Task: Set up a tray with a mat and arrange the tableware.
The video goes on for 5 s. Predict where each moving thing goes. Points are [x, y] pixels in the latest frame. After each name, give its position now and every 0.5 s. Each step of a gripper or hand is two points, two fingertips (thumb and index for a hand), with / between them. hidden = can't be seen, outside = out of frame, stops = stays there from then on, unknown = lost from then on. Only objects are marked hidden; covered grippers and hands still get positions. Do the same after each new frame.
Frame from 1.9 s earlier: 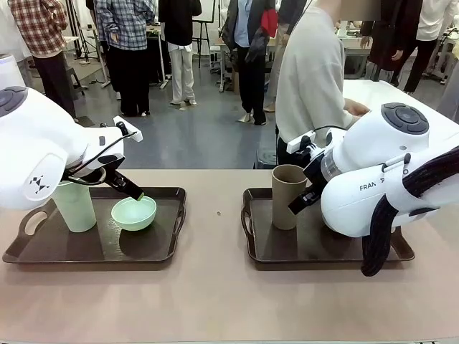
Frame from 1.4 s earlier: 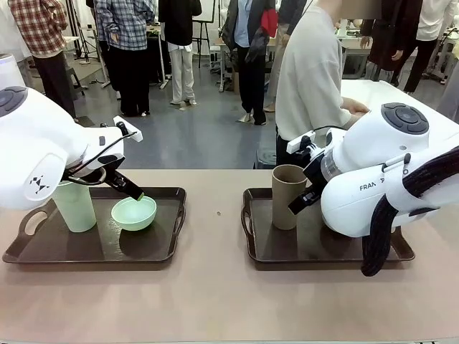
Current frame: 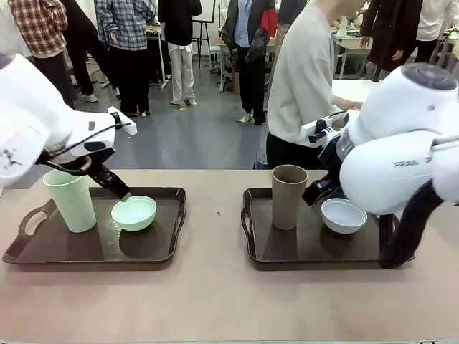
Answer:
pink cloth mat: hidden [364, 120] [348, 121] [332, 127] [323, 136] [315, 145] [309, 151] stops
hand on the left: outside [364, 117]/[372, 125] [348, 119]/[355, 128] [328, 122]/[334, 131] [314, 129]/[314, 137] [300, 136]/[294, 144] [291, 141]/[282, 148] [289, 143]/[279, 150] [288, 145]/[278, 152] [289, 145]/[279, 152] [286, 142]/[276, 148]
hand on the right: [361, 105]/[363, 110] [355, 107]/[352, 113] [344, 110]/[340, 117] [330, 115]/[326, 121] [326, 122]/[326, 129] [323, 130]/[326, 136] [322, 135]/[328, 142] [324, 138]/[332, 145] [328, 141]/[336, 148] stops
robot's left gripper: [125, 198]/[102, 179] [83, 209]/[59, 190] [85, 209]/[61, 191] [83, 202]/[59, 203] [45, 183]/[28, 201] [13, 167]/[2, 193] outside outside stops
robot's right gripper: [336, 190]/[309, 205] [374, 221]/[343, 234] [374, 222]/[342, 235] [370, 220]/[341, 217] [402, 215]/[384, 197] [435, 208]/[430, 182] [452, 210]/[456, 181] outside stops

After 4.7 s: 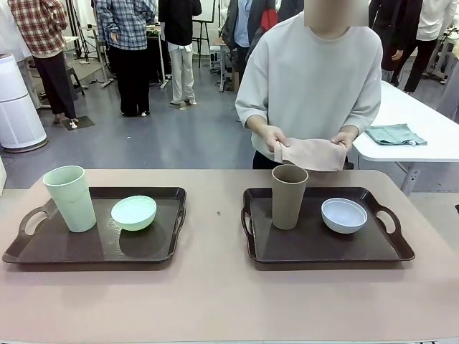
pink cloth mat: [311, 154] [306, 152] [299, 150] [298, 147] [293, 138] [288, 140] [288, 144] [300, 145] [299, 147] [298, 148] [293, 149]
hand on the left: [288, 145]/[279, 151] [285, 140]/[273, 146] [276, 138]/[266, 144] [283, 125]/[279, 132] [299, 115]/[295, 123] [300, 117]/[290, 124] [291, 117]/[293, 127] [300, 109]/[304, 120] [302, 107]/[304, 122] [302, 115]/[303, 124] [291, 119]/[294, 126]
hand on the right: [332, 141]/[340, 148] [328, 140]/[336, 147] [319, 138]/[327, 146] [313, 150]/[318, 158] [316, 124]/[319, 142] [308, 114]/[302, 120] [308, 110]/[306, 118] [308, 109]/[312, 118] [309, 111]/[309, 119] [310, 112]/[309, 118] [318, 114]/[319, 120]
robot's left gripper: outside outside outside outside outside [50, 125]/[40, 137] [136, 166]/[122, 148] [182, 194]/[169, 172] [185, 193]/[172, 173] [190, 190]/[178, 170] [223, 185]/[225, 167]
robot's right gripper: outside outside outside outside [455, 205]/outside [423, 186]/[410, 158] [414, 194]/[380, 176] [404, 207]/[368, 192] [404, 208]/[367, 192] [401, 207]/[364, 193] [389, 205]/[354, 194]

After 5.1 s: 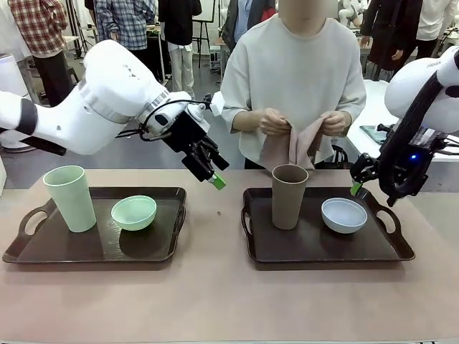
pink cloth mat: [291, 150] [295, 155] [283, 146] [289, 143] [291, 143] [300, 143] [299, 145] [293, 148] [295, 149] [297, 149] [300, 150]
hand on the left: [286, 120]/[290, 127] [257, 116]/[263, 127] [265, 92]/[268, 99] [295, 86]/[298, 92] [299, 96]/[300, 101] [284, 113]/[287, 119] [287, 110]/[285, 117] [296, 102]/[286, 108] [288, 106]/[283, 112] [280, 110]/[280, 115] [256, 109]/[259, 116]
hand on the right: [322, 115]/[324, 121] [349, 122]/[352, 127] [345, 146]/[349, 150] [317, 116]/[316, 125] [305, 103]/[303, 108] [317, 100]/[314, 106] [311, 101]/[308, 107] [299, 102]/[296, 108] [309, 108]/[305, 113] [319, 113]/[315, 118] [348, 116]/[346, 121]
robot's left gripper: [224, 187]/[228, 169] [239, 190]/[246, 171] [236, 188]/[243, 170] [245, 194]/[250, 173] [256, 201]/[259, 181] [263, 212]/[265, 193] [272, 211]/[270, 192] [280, 214]/[278, 195] [289, 221]/[288, 201] [296, 220]/[295, 210] [295, 219]/[295, 208]
robot's right gripper: [388, 205]/[354, 195] [384, 206]/[350, 198] [385, 206]/[351, 198] [381, 212]/[348, 204] [373, 217]/[341, 210] [371, 220]/[340, 214] [375, 215]/[343, 211] [380, 214]/[348, 210] [379, 215]/[347, 212] [366, 220]/[348, 218] [361, 222]/[352, 221]

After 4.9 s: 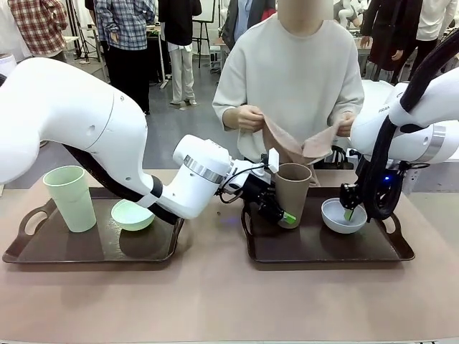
brown cup: [292, 194] [290, 193] [289, 170] [292, 138] [293, 129] stops
pale blue bowl: [344, 216] [340, 217] [346, 197] [364, 167] [371, 157] stops
pink cloth mat: [298, 153] [306, 138] [303, 105] [309, 119] [305, 158] [317, 184] [326, 214] [331, 240] stops
hand on the left: [260, 112]/[263, 118] [239, 100]/[240, 107] [238, 46]/[240, 51] [241, 63]/[242, 70] [243, 133]/[239, 141] [245, 182]/[242, 191] [252, 218]/[257, 228] [243, 206]/[242, 220] [237, 187]/[235, 200] [234, 170]/[232, 179] [241, 165]/[236, 173]
hand on the right: [342, 120]/[339, 125] [370, 100]/[374, 104] [378, 47]/[377, 53] [383, 66]/[380, 76] outside [417, 181]/[421, 195] [423, 216]/[437, 226] [399, 204]/[408, 219] outside outside [321, 166]/[327, 173]
robot's left gripper: [296, 219]/[296, 208] [295, 216]/[294, 207] [294, 199]/[290, 184] [298, 167]/[293, 149] [298, 161]/[293, 142] stops
robot's right gripper: [366, 221]/[347, 220] [358, 221]/[355, 221] [363, 206]/[362, 206] [387, 169]/[386, 169] [393, 163]/[391, 162] stops

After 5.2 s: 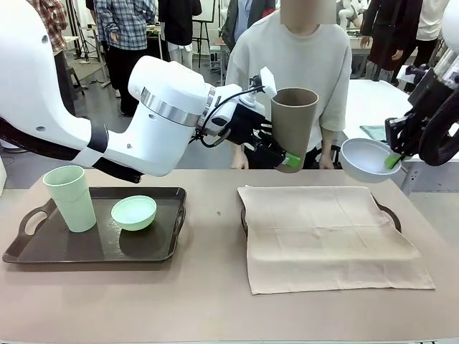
brown cup: [293, 128] [290, 168] [292, 183] [293, 183] [294, 189] [294, 195] [295, 198] stops
pale blue bowl: [370, 161] [357, 199] [352, 214] [352, 215] [350, 218] [349, 222] stops
teal cloth mat: [392, 135] [392, 135] [392, 135] [392, 135] [392, 135] [392, 135] [392, 135] hidden hidden [374, 128] [365, 127]
hand on the left: [246, 167]/[240, 174] outside outside outside outside [346, 153]/[347, 159] [369, 133]/[371, 139] outside outside [376, 125]/[379, 135] [367, 125]/[371, 136]
hand on the right: [321, 166]/[327, 173] [321, 164]/[326, 171] [316, 164]/[322, 171] [313, 159]/[317, 165] [324, 142]/[330, 145] [336, 125]/[343, 125] [347, 113]/[355, 112] [358, 116]/[366, 117] [361, 117]/[371, 119] [357, 114]/[367, 117] [346, 111]/[359, 113]
robot's left gripper: [298, 163]/[294, 144] [293, 202]/[290, 182] [297, 210]/[294, 191] [297, 211]/[294, 192] [297, 218]/[294, 200] [298, 223]/[295, 204] [299, 226]/[296, 205] [293, 226]/[290, 204] [268, 226]/[264, 208] [229, 203]/[223, 182] [199, 187]/[189, 163]
robot's right gripper: [391, 168]/[389, 168] [376, 205]/[375, 205] [371, 219]/[369, 219] [370, 219]/[369, 219] [368, 224]/[366, 224] [367, 227]/[365, 227] [372, 229]/[361, 227] [386, 224]/[361, 220] [400, 217]/[374, 213] [412, 205]/[378, 202] [417, 193]/[382, 192]

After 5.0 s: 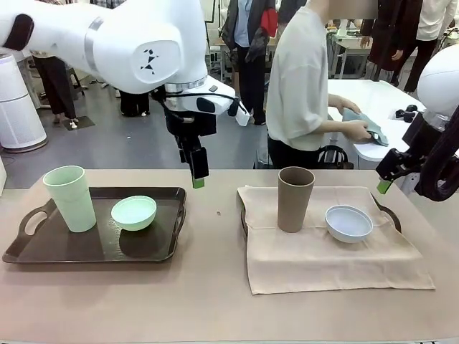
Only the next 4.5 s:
teal cloth mat: [365, 127] [347, 130] [323, 133] [262, 133] [224, 127] [204, 123] [187, 120] [171, 122] [155, 126] [139, 130]
hand on the left: [367, 125]/[371, 136] [343, 125]/[344, 136] [309, 125]/[306, 133] [242, 121]/[240, 128] [214, 109]/[206, 114] [199, 105]/[191, 109] [183, 104]/[178, 105] [166, 106]/[160, 107] [149, 109]/[140, 110] [131, 112]/[121, 113]
hand on the right: [346, 111]/[359, 113] [341, 112]/[349, 115] [326, 112]/[334, 117] [276, 114]/[282, 119] [243, 115]/[246, 122] [222, 115]/[223, 123] [202, 116]/[201, 123] [190, 117]/[189, 124] [179, 118]/[179, 125] [168, 119]/[168, 127]
robot's left gripper: [199, 187]/[189, 163] [197, 185]/[182, 162] [198, 185]/[184, 162] [198, 185]/[184, 162] [134, 178]/[110, 164] [63, 181]/[34, 181] [50, 176]/[19, 175] [29, 161]/[4, 176] outside outside
robot's right gripper: [417, 193]/[382, 192] [418, 196]/[382, 194] [418, 195]/[382, 193] [418, 195]/[382, 193] [439, 192]/[400, 186] outside/[430, 187] outside/[434, 190] outside outside outside

